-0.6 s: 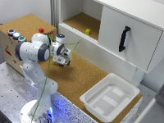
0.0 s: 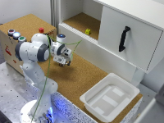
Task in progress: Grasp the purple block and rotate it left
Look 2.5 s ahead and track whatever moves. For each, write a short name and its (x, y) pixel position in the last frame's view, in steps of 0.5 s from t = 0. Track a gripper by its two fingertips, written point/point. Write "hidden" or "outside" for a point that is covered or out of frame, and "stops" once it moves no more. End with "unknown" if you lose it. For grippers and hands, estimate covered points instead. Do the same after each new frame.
gripper: (64, 62)/(61, 61) (63, 59)/(60, 59) (63, 57)/(60, 57) (64, 57)/(61, 58) (63, 59)/(61, 60) (64, 58)/(61, 60)

